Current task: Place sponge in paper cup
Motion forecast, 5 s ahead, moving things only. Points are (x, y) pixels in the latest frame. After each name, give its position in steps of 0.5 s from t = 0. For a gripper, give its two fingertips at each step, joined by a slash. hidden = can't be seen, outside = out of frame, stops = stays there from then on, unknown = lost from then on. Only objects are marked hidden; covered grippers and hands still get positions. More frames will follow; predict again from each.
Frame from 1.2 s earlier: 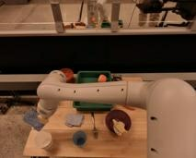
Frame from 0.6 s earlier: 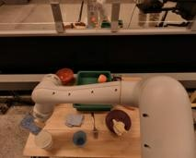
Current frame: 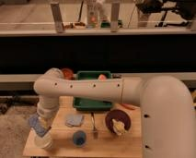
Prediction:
blue sponge: (39, 126) (41, 129) (42, 133) (42, 135) (42, 136) (43, 137) stops
robot's right gripper: (49, 125)/(48, 127) (54, 129)/(53, 130) (55, 133)/(53, 133) (54, 133)/(51, 136) (58, 130)/(45, 141) (59, 127)/(44, 142) (57, 126)/(43, 142) stops

